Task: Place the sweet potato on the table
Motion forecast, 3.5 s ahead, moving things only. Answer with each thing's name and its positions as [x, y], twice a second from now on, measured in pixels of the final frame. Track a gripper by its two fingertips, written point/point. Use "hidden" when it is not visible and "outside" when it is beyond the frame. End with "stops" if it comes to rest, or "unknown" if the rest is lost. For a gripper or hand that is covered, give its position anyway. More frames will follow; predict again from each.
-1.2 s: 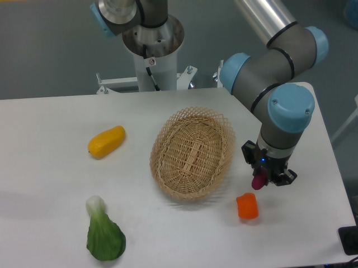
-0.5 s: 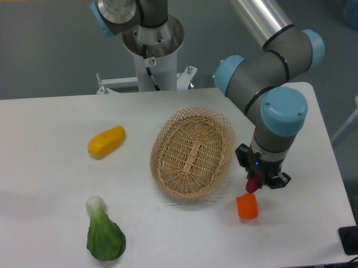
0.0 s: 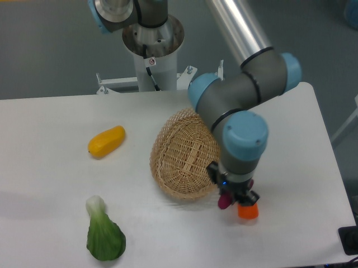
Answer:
purple sweet potato: [236, 194] [207, 216] [181, 223] [164, 222] [156, 223] stops
gripper: [231, 198]/[226, 194] [201, 227]/[197, 223] [176, 232]/[173, 228] [157, 225]/[153, 220] [159, 232]/[144, 212] [177, 238]/[155, 214] [223, 229]/[197, 207] [258, 213]/[230, 191]

